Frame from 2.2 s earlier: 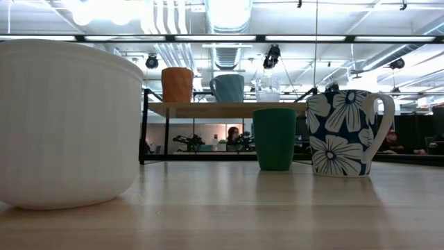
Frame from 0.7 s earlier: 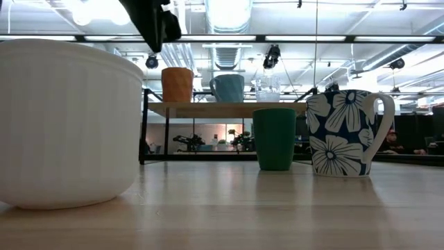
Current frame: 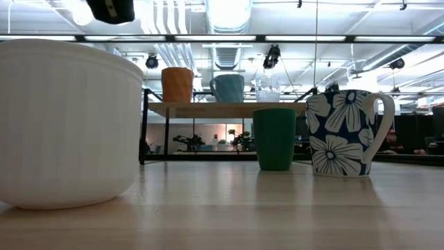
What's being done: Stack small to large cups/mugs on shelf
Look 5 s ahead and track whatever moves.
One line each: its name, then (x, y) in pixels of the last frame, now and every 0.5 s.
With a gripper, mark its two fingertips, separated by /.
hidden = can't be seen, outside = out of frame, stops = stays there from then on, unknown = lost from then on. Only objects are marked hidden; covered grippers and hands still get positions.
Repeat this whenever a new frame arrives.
robot's right gripper: outside outside/(361, 0) outside outside outside outside outside outside outside outside outside

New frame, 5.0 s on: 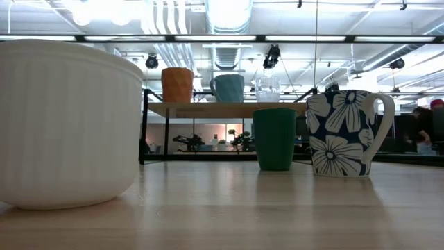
white ribbed mug: (67, 123) (70, 124) (71, 124) (69, 123) (59, 120) (99, 92) (154, 68) (197, 55) (210, 60) (215, 69) (221, 78)
robot's left gripper: outside outside outside outside outside (61, 25)/(61, 25) (169, 7)/(169, 7) (211, 11)/(211, 11) (244, 24)/(244, 24) (241, 34)/(241, 34) (237, 45)/(237, 45)

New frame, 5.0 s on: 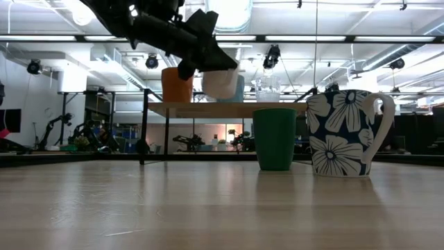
white ribbed mug: (221, 78) (217, 80) (213, 83) stops
robot's left gripper: (237, 45)/(237, 45) (231, 53)/(231, 53) (228, 57)/(228, 57) (227, 59)/(229, 57) (228, 55)/(229, 52) (217, 55)/(219, 53) (199, 35)/(199, 32) outside (114, 1)/outside (101, 29)/(97, 20) (95, 63)/(92, 55)
robot's right gripper: outside outside outside outside outside outside outside outside outside outside (305, 3)/(314, 15)

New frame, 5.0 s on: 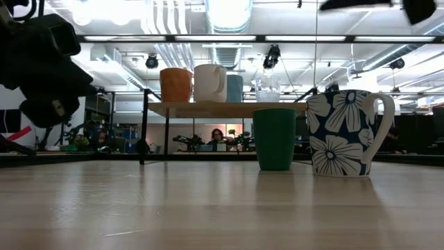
robot's left gripper: (95, 63)/(92, 55) (87, 65)/(84, 56) (87, 66)/(84, 58) (87, 67)/(84, 58) (87, 67)/(84, 58) (87, 67)/(83, 58) (87, 67)/(83, 58) (87, 67)/(83, 58) (87, 67)/(84, 58) (87, 67)/(84, 58) (84, 65)/(80, 56)
robot's right gripper: (305, 3)/(314, 15) (317, 34)/(325, 36) (312, 49)/(316, 51) (279, 85)/(282, 87) (276, 95)/(281, 96) (282, 105)/(288, 106) (281, 107)/(287, 109) (293, 101)/(299, 102) outside (349, 21)/(364, 29) (365, 74)/(383, 76)

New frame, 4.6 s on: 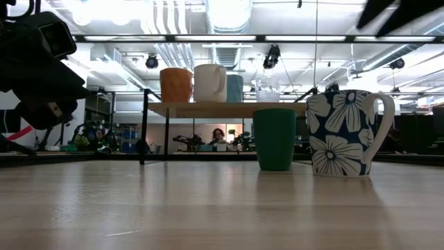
blue and white floral mug: (346, 133) (346, 133) (346, 133) (346, 133) (346, 133) (346, 133) (346, 133) (346, 133) (352, 133) (391, 133) (409, 131)
robot's left gripper: (87, 66)/(83, 58) (83, 65)/(79, 56) (75, 64)/(70, 54) (75, 46)/(69, 36) (75, 23)/(70, 12) (74, 15)/(68, 3) (71, 14)/(65, 2) stops
robot's right gripper: (354, 37)/(369, 43) (371, 75)/(390, 77) (415, 78)/(429, 80) (396, 118)/(408, 124) (391, 126)/(400, 130) (383, 129)/(395, 130) (381, 130)/(394, 129) (359, 123)/(373, 122) (356, 123)/(368, 123) (360, 125)/(363, 125) (361, 125)/(362, 125)

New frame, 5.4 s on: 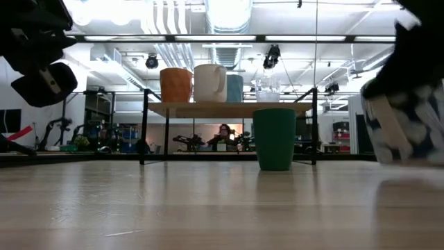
blue and white floral mug: (407, 117) (345, 47) (290, 40) (259, 52) (250, 64) (245, 74) (242, 80) stops
robot's left gripper: (71, 8)/outside (87, 10)/outside (92, 14)/(87, 3) (94, 15)/(89, 5) (93, 17)/(89, 7) (93, 17)/(88, 7) (92, 20)/(88, 10) stops
robot's right gripper: (356, 106)/(357, 106) (316, 33)/(316, 33) (269, 15)/(269, 15) (238, 33)/(238, 33) (223, 57)/(223, 58) (223, 67)/(223, 67) (225, 70)/(225, 70) (226, 74)/(228, 74) (227, 74)/(230, 75) (237, 61)/(240, 62) (251, 5)/(253, 7)

